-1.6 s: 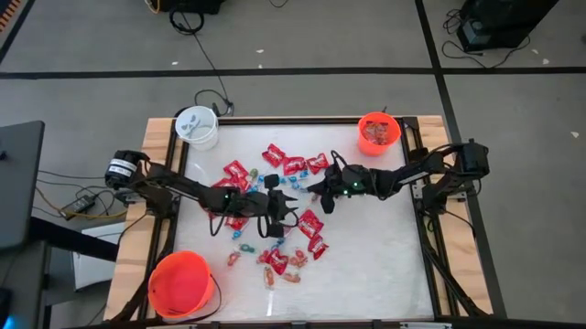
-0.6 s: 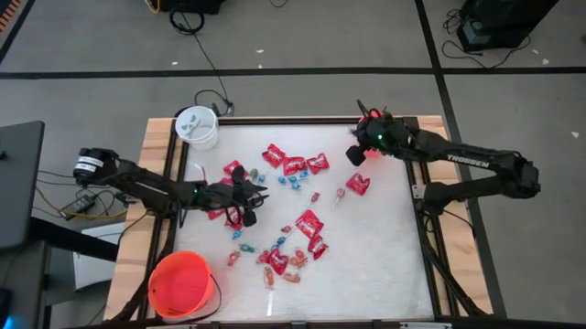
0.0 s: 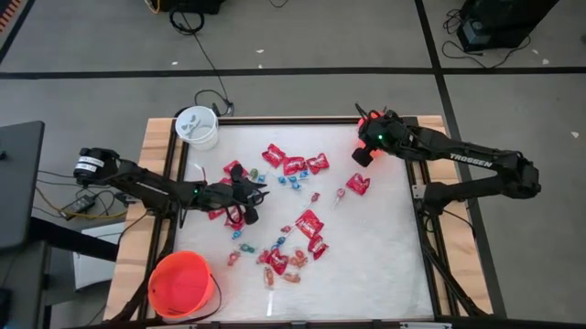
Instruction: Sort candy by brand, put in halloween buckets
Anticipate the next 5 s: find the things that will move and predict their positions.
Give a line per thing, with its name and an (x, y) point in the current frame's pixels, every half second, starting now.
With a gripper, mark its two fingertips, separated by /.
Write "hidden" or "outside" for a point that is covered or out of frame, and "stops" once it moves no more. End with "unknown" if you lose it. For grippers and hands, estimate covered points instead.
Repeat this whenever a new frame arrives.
pink wrapped candy: (233, 259) (233, 259) (233, 259) (233, 259) hidden hidden hidden hidden (277, 221) (299, 205) (306, 198)
green wrapped candy: (246, 248) (246, 248) (246, 248) (246, 248) (246, 248) (246, 248) (246, 248) hidden hidden (255, 232) (255, 232)
robot's left gripper: (267, 186)/(270, 192) (265, 182)/(268, 188) (264, 180)/(267, 186) (263, 179)/(266, 185) (242, 221)/(244, 225) (234, 257)/(237, 261) (234, 259)/(238, 266) (250, 246)/(250, 246) (277, 225)/(277, 225) (299, 207)/(299, 207) (302, 202)/(302, 202)
robot's right gripper: (361, 133)/(361, 133) (382, 126)/(382, 126) (371, 134)/(374, 132) (373, 121)/(379, 116) (346, 148)/(349, 141) (342, 158)/(344, 151) (341, 158)/(344, 151) (333, 158)/(335, 152) (303, 192)/(301, 183) (299, 206)/(297, 196) (302, 200)/(299, 192)

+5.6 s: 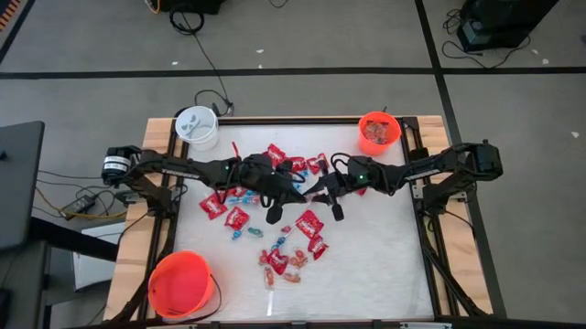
robot's left gripper: (306, 200)/(306, 200) (308, 197)/(308, 198) (309, 195)/(309, 196) (303, 186)/(303, 194) (297, 187)/(298, 195) (293, 196)/(293, 204) (291, 190)/(292, 198) (285, 192)/(286, 200) (266, 212)/(267, 219) (256, 228)/(255, 235) (283, 202)/(283, 203)
robot's right gripper: (304, 200)/(302, 196) (308, 207)/(302, 193) (305, 200)/(304, 196) (311, 176)/(311, 175) (358, 123)/(358, 122) (372, 129)/(373, 128) (367, 135)/(373, 131) (375, 122)/(384, 118) (355, 138)/(361, 132) (344, 149)/(349, 142) (331, 157)/(334, 148)

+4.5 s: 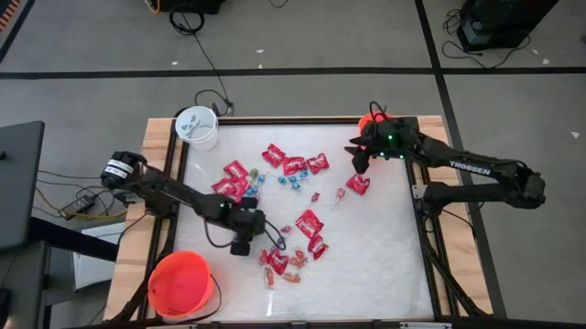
green wrapped candy: hidden hidden (305, 180) (309, 175) (309, 175) hidden hidden hidden hidden hidden (383, 131)
robot's left gripper: (256, 228)/(255, 235) (283, 202)/(283, 203) (305, 180)/(306, 181) (310, 173)/(310, 174) (307, 178)/(308, 187) (303, 182)/(304, 193) (304, 177)/(305, 187) (304, 175)/(306, 185) (279, 204)/(280, 213) (266, 251)/(262, 260) (261, 259)/(257, 268)
robot's right gripper: (344, 149)/(349, 142) (331, 157)/(334, 148) (312, 177)/(313, 170) (309, 179)/(309, 171) (313, 176)/(313, 176) (357, 137)/(357, 137) (378, 126)/(379, 126) (373, 126)/(379, 123) (361, 144)/(366, 138) (349, 171)/(352, 163) (344, 174)/(347, 166)

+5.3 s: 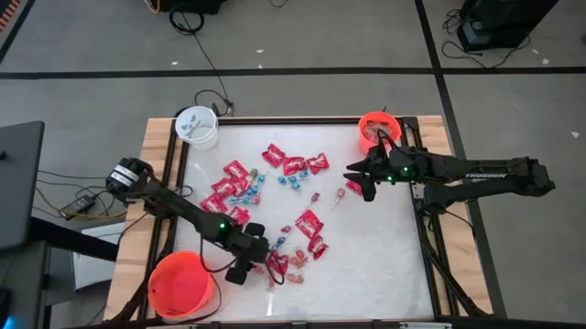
pink wrapped candy: hidden hidden hidden (299, 199) (302, 199) (301, 199) (315, 177) (343, 148) hidden hidden hidden
blue wrapped candy: (278, 243) (278, 243) (284, 242) (290, 241) stops
robot's left gripper: (259, 258)/(255, 267) (253, 269)/(249, 278) (270, 244)/(269, 245) (293, 205)/(293, 206) (299, 198)/(299, 199) (300, 198)/(300, 199) (293, 194)/(294, 205) (298, 196)/(299, 207) stops
robot's right gripper: (344, 175)/(347, 168) (342, 176)/(345, 169) (334, 178)/(337, 171) (314, 194)/(315, 188) (303, 202)/(303, 195) (302, 201)/(301, 199) (317, 174)/(317, 174) (350, 143)/(351, 142) (371, 128)/(372, 128) stops

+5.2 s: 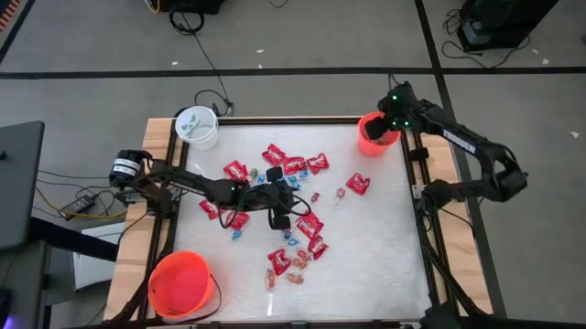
orange wrapped candy: (270, 279) (270, 279) (270, 279) (270, 279) hidden (270, 279) (274, 273) (293, 247) (299, 234) (304, 222) (309, 212)
red candy packet: (279, 261) (279, 261) (279, 261) (279, 261) (279, 261) (279, 261) (282, 258) (289, 250) stops
robot's left gripper: (299, 189)/(301, 200) (301, 188)/(302, 199) (307, 201)/(308, 212) (294, 241)/(293, 253) (283, 272)/(279, 283) (274, 272)/(273, 283) (272, 267)/(271, 272) (295, 235)/(296, 237) (306, 213)/(307, 214) (307, 208)/(307, 209) (308, 207)/(308, 209)
robot's right gripper: (372, 125)/(379, 122) (373, 120)/(381, 115) (352, 163)/(354, 155) (337, 209)/(336, 200) (333, 220)/(332, 210) (328, 208)/(328, 199) (328, 208)/(328, 199) (320, 215)/(318, 206) (312, 220)/(309, 210) stops

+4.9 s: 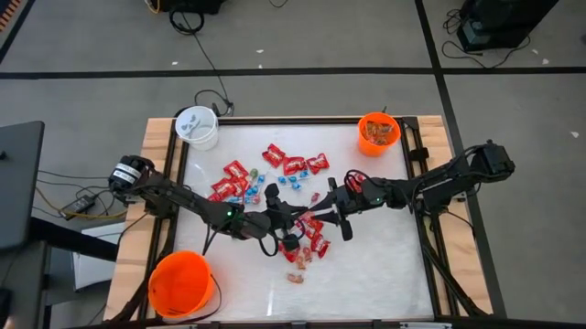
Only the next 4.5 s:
orange wrapped candy: (309, 212) hidden hidden hidden hidden hidden hidden (372, 128) stops
orange wrapped candy: (300, 262) (300, 262) (300, 262) (300, 262) (300, 262) (300, 262) (300, 262) (300, 254) (307, 233) (316, 209)
robot's left gripper: (308, 207)/(308, 209) (303, 210)/(304, 213) (294, 223)/(295, 227) (292, 237)/(292, 241) (291, 239)/(291, 247) (292, 242)/(291, 252) (303, 255)/(301, 266) (297, 251)/(297, 254) (307, 220)/(307, 221) (316, 210)/(317, 212)
robot's right gripper: (311, 218)/(309, 210) (312, 206)/(312, 206) (344, 154)/(344, 153) (375, 123)/(376, 123) (367, 138)/(368, 137) (364, 128)/(370, 124) (361, 124)/(367, 120) (342, 162)/(345, 155) (325, 220)/(323, 210) (315, 219)/(315, 206)

